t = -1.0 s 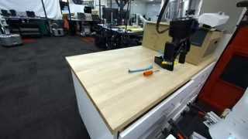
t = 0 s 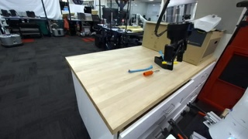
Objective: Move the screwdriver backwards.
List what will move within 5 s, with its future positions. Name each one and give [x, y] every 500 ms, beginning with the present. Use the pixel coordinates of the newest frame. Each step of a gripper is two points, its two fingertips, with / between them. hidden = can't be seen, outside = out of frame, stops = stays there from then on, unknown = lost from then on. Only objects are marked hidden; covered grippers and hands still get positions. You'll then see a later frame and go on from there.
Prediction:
orange-handled screwdriver: [150, 73] [150, 73] [150, 73] [150, 73] [150, 73] [150, 73] [150, 73] [150, 73] [152, 74] [151, 71] [147, 58]
gripper: [178, 61]/[170, 69] [165, 60]/[164, 68] [160, 56]/[164, 64] [160, 56]/[164, 64] [154, 58]/[159, 65] [147, 63]/[153, 70] [146, 67]/[154, 74] [145, 70]/[153, 77] [150, 75]/[153, 78] [150, 73]/[152, 75] [145, 57]/[147, 60]

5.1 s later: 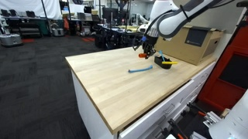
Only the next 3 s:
orange-handled screwdriver: [146, 56] [146, 56] [142, 57] [138, 61] [135, 65] stops
gripper: [144, 56]/[146, 59] [144, 57]/[146, 59] [140, 57]/[142, 59] [135, 62]/[137, 64] [134, 63]/[137, 66] [134, 62]/[139, 67] [135, 60]/[141, 64]

